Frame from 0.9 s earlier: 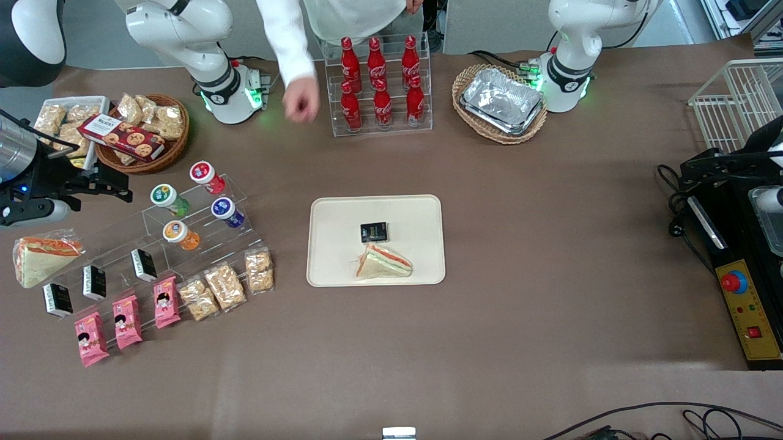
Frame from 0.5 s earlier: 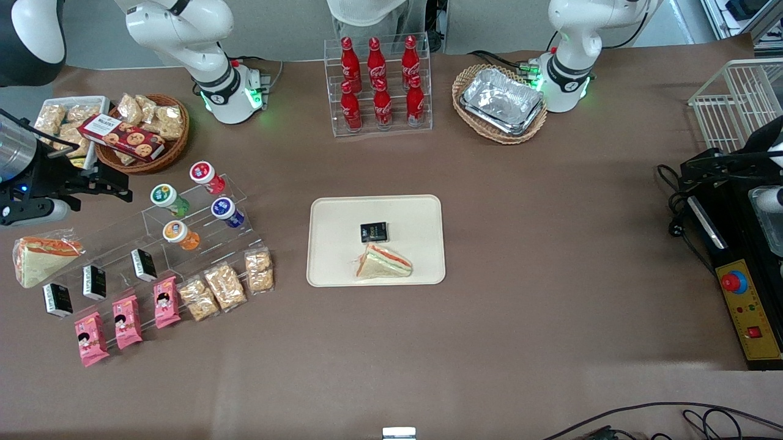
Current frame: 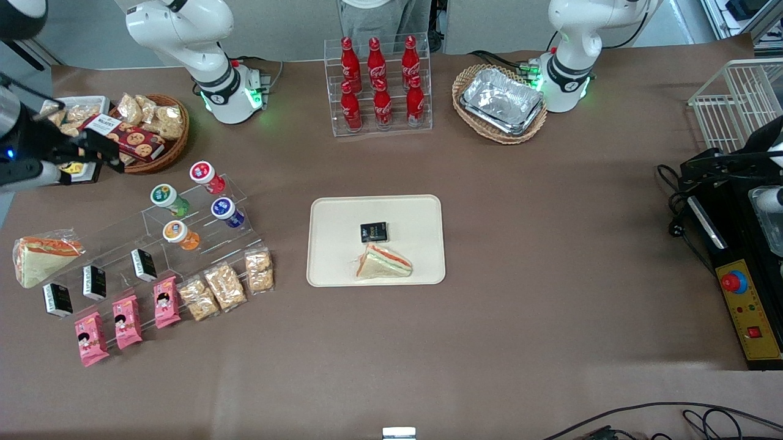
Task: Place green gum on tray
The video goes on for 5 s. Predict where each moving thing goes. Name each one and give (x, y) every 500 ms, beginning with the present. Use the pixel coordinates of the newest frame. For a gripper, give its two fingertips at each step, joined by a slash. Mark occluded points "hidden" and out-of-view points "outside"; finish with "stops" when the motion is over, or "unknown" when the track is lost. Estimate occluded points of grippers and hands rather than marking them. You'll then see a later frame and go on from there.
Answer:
gripper: (75, 181)/(123, 171) (73, 142)/(120, 130) (73, 135)/(119, 122) (100, 169)/(140, 157) (130, 190)/(167, 177) (135, 197)/(170, 184) (145, 196)/(179, 183) (153, 196)/(186, 184) (155, 196)/(188, 183) (162, 196)/(186, 186) (166, 195)/(184, 188)

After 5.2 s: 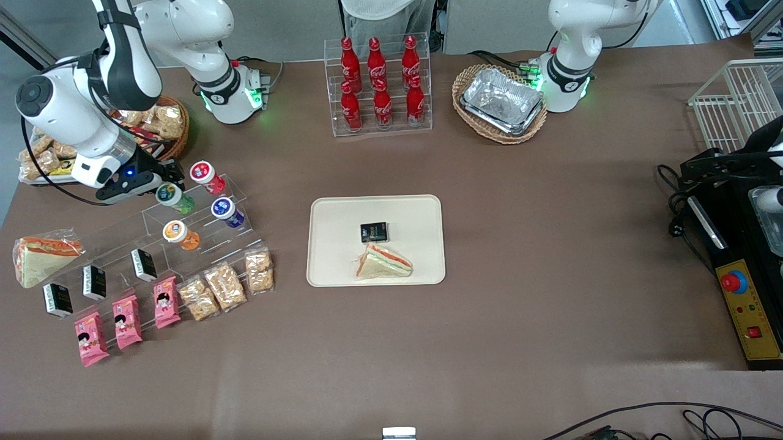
green gum bottle: (175, 198) (173, 194) (172, 191) (170, 187) (271, 184) (321, 196) (331, 206) (331, 215) stops
gripper: (165, 195)/(183, 188) (138, 190)/(158, 182) (86, 177)/(111, 167) (159, 180)/(184, 173) (275, 168)/(299, 166) (319, 186)/(338, 187) (324, 196)/(341, 197) (326, 209)/(342, 209) (319, 210)/(346, 211) (310, 212)/(341, 215) (292, 178)/(329, 184)

